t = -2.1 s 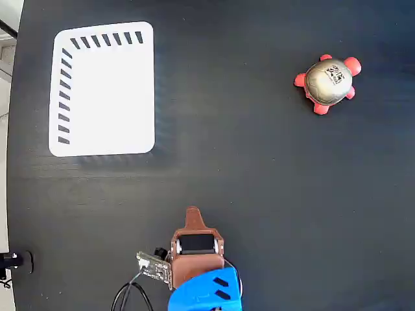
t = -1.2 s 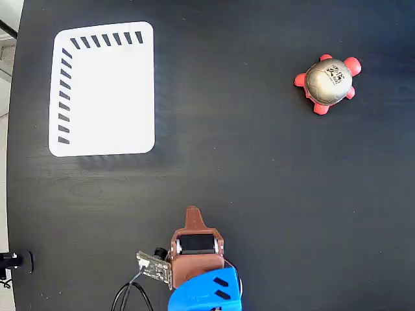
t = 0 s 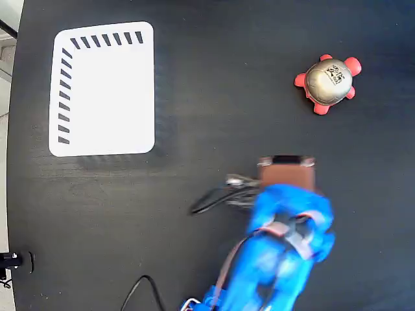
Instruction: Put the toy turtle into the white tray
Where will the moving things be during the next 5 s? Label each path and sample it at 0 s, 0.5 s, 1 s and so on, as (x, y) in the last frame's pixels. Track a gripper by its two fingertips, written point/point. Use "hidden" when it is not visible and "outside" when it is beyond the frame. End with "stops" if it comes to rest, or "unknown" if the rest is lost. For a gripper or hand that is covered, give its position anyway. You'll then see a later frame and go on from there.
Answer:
brown robot gripper: (283, 176)/(283, 180) (318, 134)/(319, 138) (333, 86)/(338, 97) (327, 56)/(341, 90) (320, 55)/(341, 97) (321, 58)/(343, 103) (319, 57)/(339, 102) (317, 55)/(336, 102) (321, 58)/(335, 101) (323, 64)/(336, 102) (326, 66)/(339, 104)

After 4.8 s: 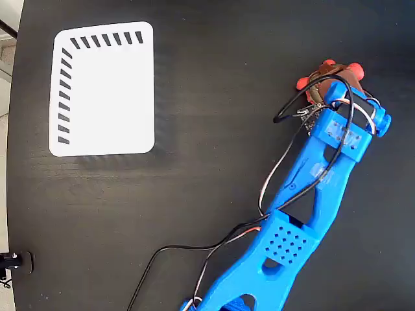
red toy turtle with gold shell: (331, 87) (333, 87) (305, 69) (218, 64) (130, 75) (111, 86) (104, 88) (103, 85) (101, 85) (106, 88) (106, 88)
brown robot gripper: (324, 66)/(337, 103) (326, 65)/(339, 104) (300, 45)/(310, 87) (210, 40)/(223, 84) (119, 51)/(136, 94) (98, 60)/(116, 103) (91, 64)/(109, 106) (86, 59)/(108, 107) (80, 62)/(103, 108) (87, 75)/(105, 112) (106, 127)/(116, 146)

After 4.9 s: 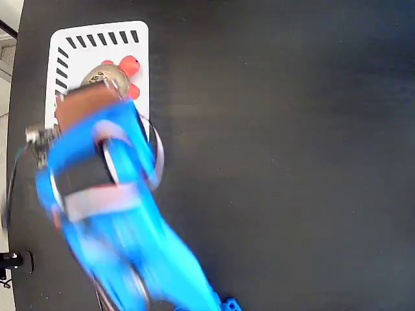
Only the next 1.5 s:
brown robot gripper: (99, 122)/(110, 142) (153, 164)/(157, 174) (187, 188)/(187, 192) (193, 204)/(193, 208)

